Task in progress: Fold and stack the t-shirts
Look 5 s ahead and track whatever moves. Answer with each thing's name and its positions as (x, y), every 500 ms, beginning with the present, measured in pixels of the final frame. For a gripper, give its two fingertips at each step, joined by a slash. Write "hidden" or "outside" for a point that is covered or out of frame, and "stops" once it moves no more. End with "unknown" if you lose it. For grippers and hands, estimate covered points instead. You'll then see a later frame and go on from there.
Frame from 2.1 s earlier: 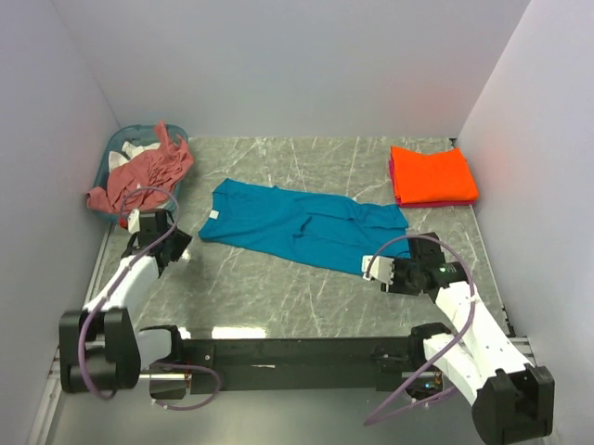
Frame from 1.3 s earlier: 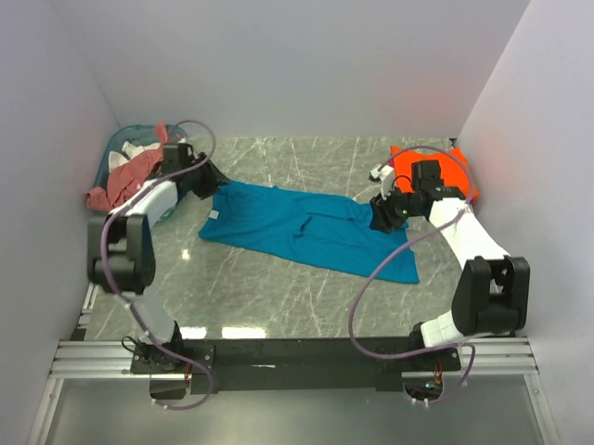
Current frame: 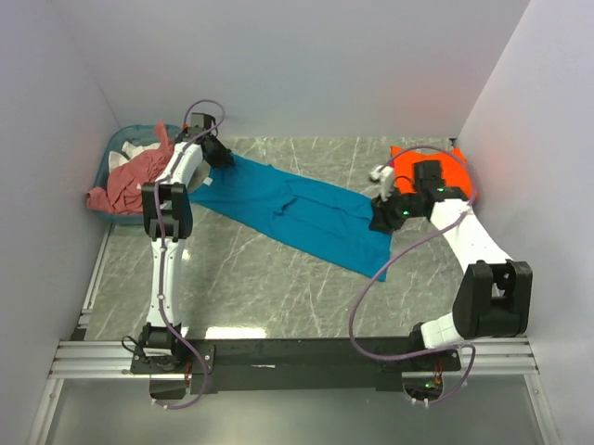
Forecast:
teal t-shirt: (294, 215) (287, 205) (287, 205) (287, 208) (293, 237) (300, 248) (300, 248) (300, 248) (300, 248) (307, 242) (321, 229)
robot's left gripper: (231, 166)/(233, 163) (226, 157)/(229, 153) (229, 156)/(234, 147) (211, 121)/(224, 110) (193, 179)/(210, 169) (197, 229)/(215, 217) (199, 236)/(216, 224) (202, 239)/(218, 226) (203, 238)/(218, 225) stops
robot's right gripper: (368, 228)/(374, 220) (340, 258)/(343, 246) (344, 270)/(347, 258) (343, 266)/(343, 266) (322, 315)/(322, 315) (314, 252)/(317, 241) (299, 199)/(309, 198) (294, 194)/(304, 195) (293, 200)/(298, 200) (297, 201)/(297, 201) (327, 181)/(327, 181)

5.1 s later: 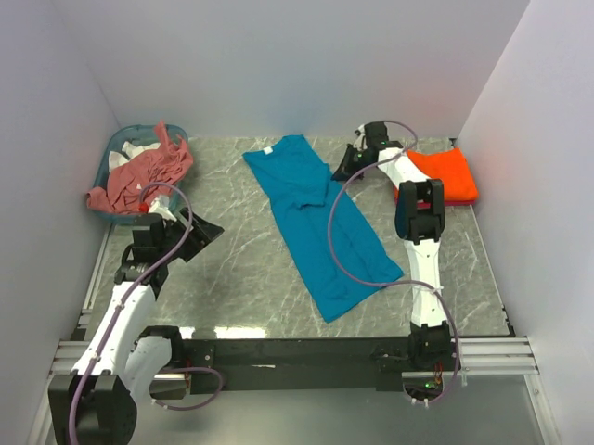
teal t-shirt: (323, 227) (324, 226) (324, 226) (324, 226) (320, 224) (313, 222) stops
robot's left gripper: (207, 242)/(221, 229) (233, 212)/(246, 202) (250, 178)/(258, 172) (261, 175)/(263, 173) (255, 172)/(255, 172) (239, 173)/(244, 170) (260, 177)/(281, 185) (300, 268)/(315, 295) (319, 298)/(328, 314) (319, 299)/(319, 299) (318, 305)/(318, 305)
robot's right gripper: (331, 180)/(331, 180) (341, 193)/(350, 192) (341, 210)/(358, 194) (339, 218)/(354, 202) (323, 233)/(335, 213) (316, 245)/(325, 220) (374, 253)/(373, 222) (390, 270)/(384, 240) (390, 273)/(384, 245) (390, 280)/(383, 253) (383, 283)/(374, 264)

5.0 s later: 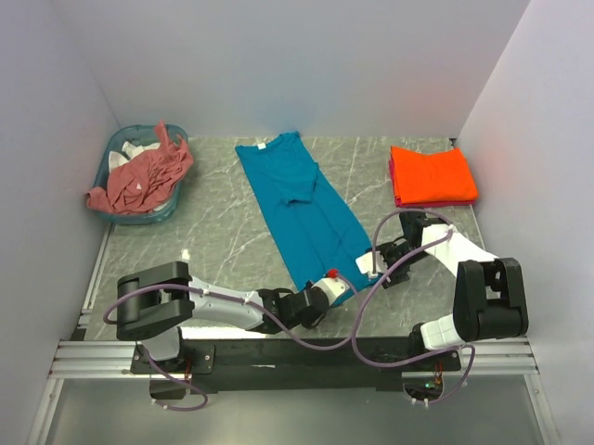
teal t-shirt: (310, 222) (309, 223) (308, 224) (307, 224) (308, 227) (313, 241) (310, 234) (308, 227) (305, 220) stops
robot's left gripper: (318, 306)/(318, 306) (318, 308)/(318, 308) (316, 308)/(316, 308) (317, 309)/(317, 309) (318, 312)/(318, 312) (327, 339)/(327, 339) (314, 307)/(314, 307) (288, 251)/(288, 251) (273, 229)/(273, 229) (274, 225)/(274, 225) (266, 221)/(278, 223)
robot's right gripper: (383, 282)/(374, 263) (381, 278)/(373, 263) (381, 279)/(373, 263) (381, 287)/(375, 275) (377, 274)/(377, 274) (389, 300)/(389, 300) (379, 278)/(379, 278) (339, 217)/(339, 217) (328, 202)/(328, 202) (327, 200)/(327, 200) (326, 197)/(327, 192)

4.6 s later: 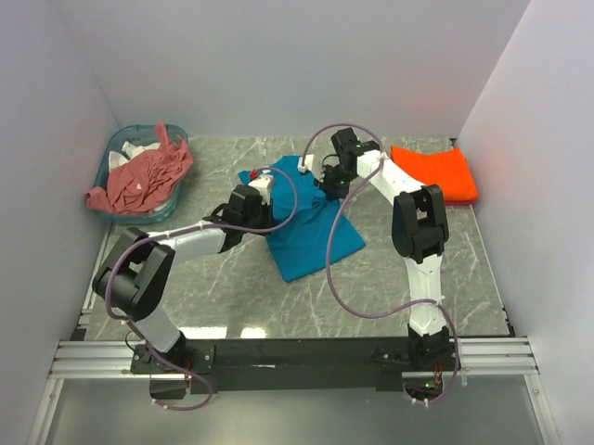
teal t-shirt: (305, 219) (305, 218) (302, 217) (302, 217) (301, 216) (301, 218) (306, 229) (312, 241) (315, 246) (315, 246) (314, 241)
robot's left gripper: (275, 223)/(275, 223) (256, 218)/(277, 220) (270, 213)/(293, 230) (281, 271)/(291, 292) (282, 274)/(284, 277) (282, 276)/(282, 276) (293, 294)/(293, 294) (300, 313)/(300, 313) (302, 307)/(309, 327) (306, 310)/(306, 310) (306, 305)/(306, 305)
robot's right gripper: (328, 200)/(328, 200) (324, 197)/(328, 187) (366, 215)/(366, 195) (367, 243)/(362, 223) (361, 256)/(353, 237) (354, 249)/(350, 240) (358, 254)/(358, 254) (374, 280)/(374, 280) (373, 283)/(373, 283) (373, 283)/(373, 283) (372, 276)/(372, 276)

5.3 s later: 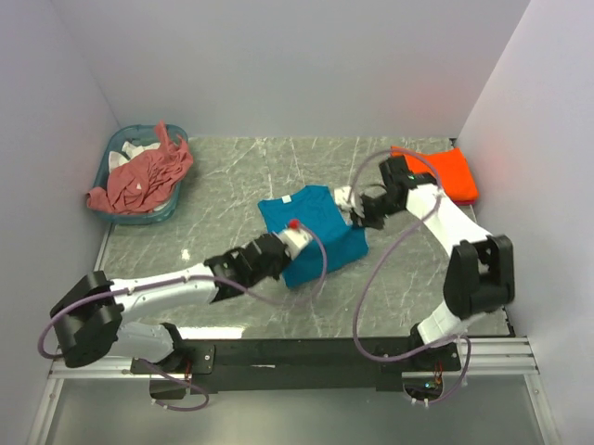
teal t-shirt: (314, 235) (311, 218) (310, 218) (308, 217) (305, 216) (303, 215) (301, 214) (301, 214) (300, 215) (299, 217) (311, 213)
robot's left gripper: (286, 254)/(286, 254) (271, 209)/(271, 209) (269, 208)/(269, 208) (263, 206)/(263, 206) (258, 204)/(262, 205) (218, 193)/(245, 190) (225, 224)/(250, 222) (216, 232)/(241, 230) stops
robot's right gripper: (352, 228)/(352, 228) (328, 179)/(328, 179) (325, 180)/(325, 180) (322, 179)/(322, 179) (319, 177)/(323, 171) (339, 176)/(351, 168) (328, 191)/(340, 190) (322, 197)/(337, 197) (315, 201)/(329, 201) (316, 207)/(318, 207) (327, 207)/(327, 207)

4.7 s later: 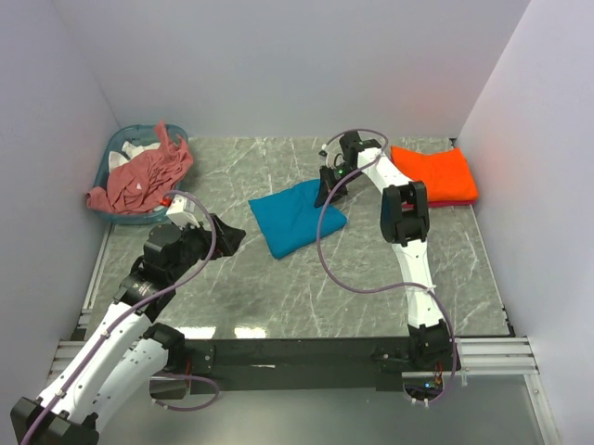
teal t-shirt: (298, 218) (323, 209) (343, 199) (364, 187) (385, 175) (393, 172) (401, 168) (407, 163) (410, 162) (415, 157) (416, 156)
robot's right gripper: (316, 208)/(316, 208) (343, 196)/(343, 196) (362, 185)/(362, 185) (381, 162)/(381, 162) (399, 153)/(399, 153) (407, 148)/(407, 148) (415, 146)/(415, 146) (421, 139)/(421, 139) (425, 139)/(425, 139) (433, 131)/(433, 131) (432, 135)/(432, 135)

